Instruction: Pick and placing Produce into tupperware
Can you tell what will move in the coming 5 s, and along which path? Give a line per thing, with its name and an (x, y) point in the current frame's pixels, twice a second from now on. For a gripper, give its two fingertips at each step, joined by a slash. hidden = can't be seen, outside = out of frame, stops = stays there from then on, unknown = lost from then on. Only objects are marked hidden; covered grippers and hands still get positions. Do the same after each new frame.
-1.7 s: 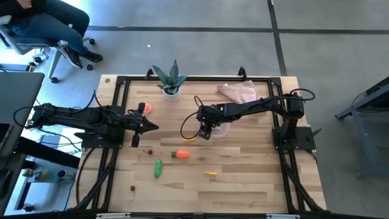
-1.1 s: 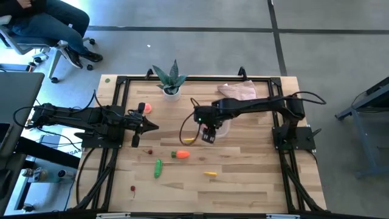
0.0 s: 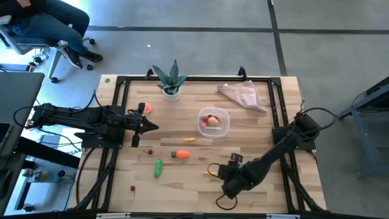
yellow baby corn: (210, 174) hidden hidden hidden hidden hidden hidden hidden hidden hidden (214, 125)
robot's right gripper: (225, 178)/(227, 170) (214, 176)/(215, 167) (211, 179)/(212, 171) (212, 179)/(213, 171) (213, 177)/(214, 171) (214, 176)/(214, 172) (214, 175)/(214, 173) (212, 175)/(212, 173) (216, 140)/(217, 138) (221, 120)/(221, 119) (217, 128)/(218, 127)

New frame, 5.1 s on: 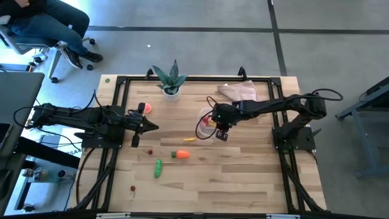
robot's right gripper: (217, 129)/(218, 127) (215, 130)/(216, 129) (214, 131)/(214, 130) (214, 131)/(214, 129) (214, 131)/(215, 129) (213, 131)/(214, 128) (224, 127)/(225, 124) (243, 124)/(244, 123) (238, 123)/(238, 123) stops

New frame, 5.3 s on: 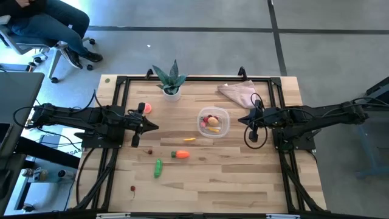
robot's left gripper: (159, 128)/(159, 128) (159, 124)/(159, 125) (160, 121)/(160, 121) (160, 115)/(160, 116) (140, 94)/(140, 94) (144, 105)/(144, 105) (142, 99)/(146, 103) (140, 105)/(147, 111) stops

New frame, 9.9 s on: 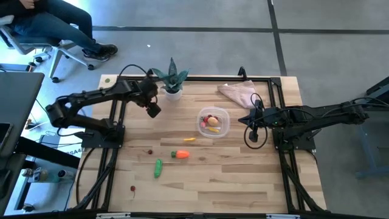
yellow baby corn: (213, 130) (213, 130) (213, 130) (213, 130) (213, 130) (213, 130) (209, 130) (205, 131) (204, 132) stops
pink peach: hidden (157, 105) (179, 112) (194, 115) (205, 124) (207, 125) (203, 125) (199, 123) (197, 123) (195, 122) hidden
clear plastic container: (214, 122) (214, 122) (214, 122) (214, 122) (214, 122) (214, 122) (211, 123) (208, 124) (206, 123) stops
robot's left gripper: (150, 102)/(154, 107) (156, 104)/(160, 109) (179, 109)/(180, 116) (194, 112)/(195, 119) (205, 120)/(206, 128) (207, 122)/(207, 130) (202, 123)/(203, 131) (197, 120)/(198, 128) (194, 117)/(195, 125) (193, 116)/(196, 126) (193, 117)/(195, 128)

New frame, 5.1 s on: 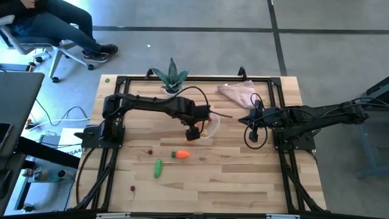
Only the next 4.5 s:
robot's left gripper: (191, 119)/(194, 130) (183, 138)/(182, 149) (184, 140)/(184, 149) (187, 136)/(188, 144) (186, 137)/(187, 144) (187, 136)/(188, 143) (186, 137)/(187, 144) (185, 136)/(187, 142) (185, 136)/(186, 143) (185, 139)/(186, 142)

